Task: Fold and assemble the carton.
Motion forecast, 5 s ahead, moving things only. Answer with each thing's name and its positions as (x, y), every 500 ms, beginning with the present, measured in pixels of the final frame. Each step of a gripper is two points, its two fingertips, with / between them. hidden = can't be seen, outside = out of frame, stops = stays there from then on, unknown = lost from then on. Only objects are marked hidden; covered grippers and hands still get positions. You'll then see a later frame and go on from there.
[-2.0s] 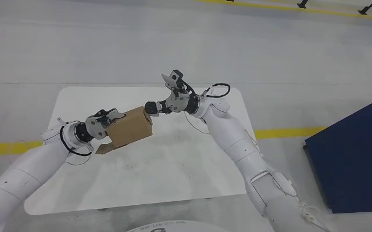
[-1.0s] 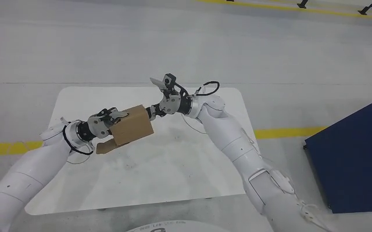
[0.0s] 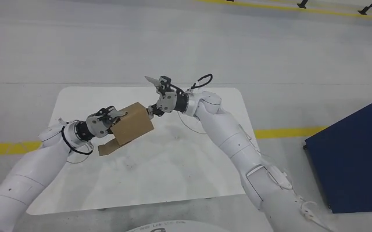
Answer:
brown cardboard carton: (130, 125) (130, 126) (122, 129) (121, 130) (122, 130) (128, 125) (128, 134) (130, 143) (134, 151) (138, 156) (139, 158)
left gripper: (128, 113)/(126, 127) (126, 113)/(125, 128) (118, 115)/(117, 130) (116, 117)/(116, 132) (116, 118)/(117, 132) (126, 115)/(124, 129) (136, 124)/(133, 135) (143, 134)/(137, 143) (146, 146)/(137, 150) (157, 136)/(144, 144) (125, 127)/(118, 148)
right gripper: (145, 76)/(143, 115) (148, 71)/(140, 110) (194, 61)/(167, 97) (176, 71)/(163, 106) (161, 80)/(159, 114) (155, 88)/(157, 120) (162, 84)/(161, 116) (167, 82)/(164, 114) (171, 81)/(166, 113) (173, 82)/(168, 114) (168, 92)/(171, 118)

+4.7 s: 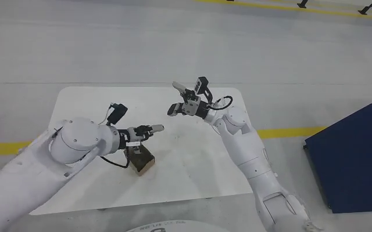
brown cardboard carton: (139, 158) (139, 158) (139, 158) (139, 158) (140, 157) (143, 151) (143, 145) (144, 139) (147, 133) stops
left gripper: (163, 127)/(149, 137) (100, 126)/(98, 155) (92, 128)/(94, 155) (84, 129)/(91, 155) stops
right gripper: (173, 83)/(169, 114) (164, 99)/(173, 121) (153, 121)/(162, 137) (142, 144)/(151, 152) (145, 150)/(151, 155) (150, 144)/(153, 147) (149, 138)/(153, 142) (149, 130)/(153, 134) (151, 123)/(154, 127) (154, 123)/(156, 127) (157, 123)/(158, 127)

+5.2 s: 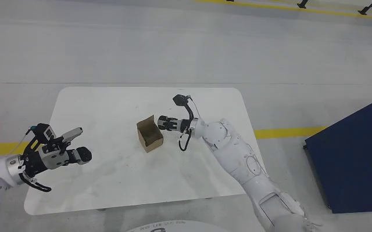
left gripper: (82, 129)/(90, 155) (82, 129)/(90, 155) (82, 129)/(90, 155) (104, 128)/(104, 156) (118, 119)/(118, 149) (131, 111)/(132, 142) (137, 107)/(140, 138) (141, 107)/(144, 137) (146, 109)/(146, 138) (147, 112)/(146, 141) (148, 114)/(146, 142)
right gripper: (159, 123)/(159, 126) (150, 126)/(156, 128) (148, 128)/(155, 127) (148, 130)/(153, 129) (147, 130)/(152, 131) (147, 130)/(151, 133) (147, 130)/(150, 133) (147, 130)/(150, 133) (147, 130)/(150, 133) (147, 130)/(150, 134) (153, 140)/(158, 143)

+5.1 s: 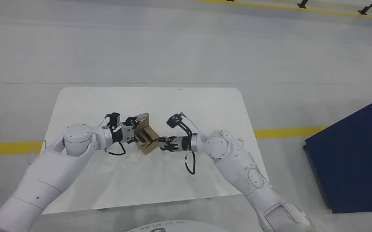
left gripper: (148, 114)/(146, 143) (150, 119)/(148, 150) (108, 101)/(116, 130) (124, 93)/(126, 123) (133, 102)/(130, 127) (141, 111)/(135, 130) (148, 119)/(138, 134) (147, 125)/(138, 136) (146, 129)/(137, 138) stops
right gripper: (155, 142)/(160, 146) (152, 137)/(157, 142) (151, 137)/(156, 141) (151, 136)/(156, 141) (151, 137)/(156, 141) (152, 137)/(155, 141) (152, 137)/(155, 141) (151, 137)/(155, 141) (152, 137)/(156, 140) (155, 137)/(159, 138) (157, 137)/(163, 137)

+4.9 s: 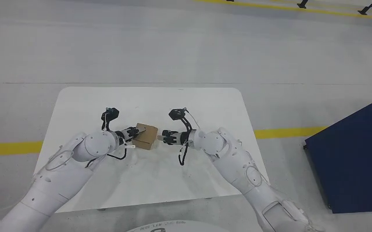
left gripper: (146, 128)/(137, 137) (146, 128)/(137, 137) (147, 128)/(137, 137) (147, 128)/(137, 137) (148, 128)/(138, 137) (147, 128)/(137, 137) (147, 128)/(137, 137) (147, 128)/(137, 137) (147, 129)/(137, 137) (137, 127)/(129, 137) (114, 122)/(107, 137)
right gripper: (158, 137)/(163, 137) (155, 136)/(162, 136) (153, 136)/(160, 136) (151, 136)/(157, 136) (150, 136)/(156, 136) (149, 136)/(154, 136) (147, 135)/(153, 135) (149, 134)/(155, 134) (148, 132)/(156, 133) stops

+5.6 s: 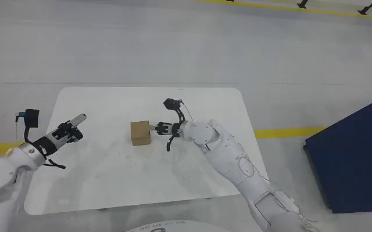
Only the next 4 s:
brown cardboard carton: (140, 133) (140, 133) (139, 133) (137, 133) (136, 133) (133, 134) (131, 134) (129, 135) (128, 135)
left gripper: (85, 115)/(81, 137) (73, 116)/(73, 138) stops
right gripper: (149, 128)/(156, 129) (144, 128)/(148, 129) (138, 127)/(141, 130) (135, 126)/(138, 130) (135, 127)/(138, 130) (137, 128)/(140, 130) (140, 127)/(143, 130) (146, 122)/(147, 126) (151, 117)/(151, 123)

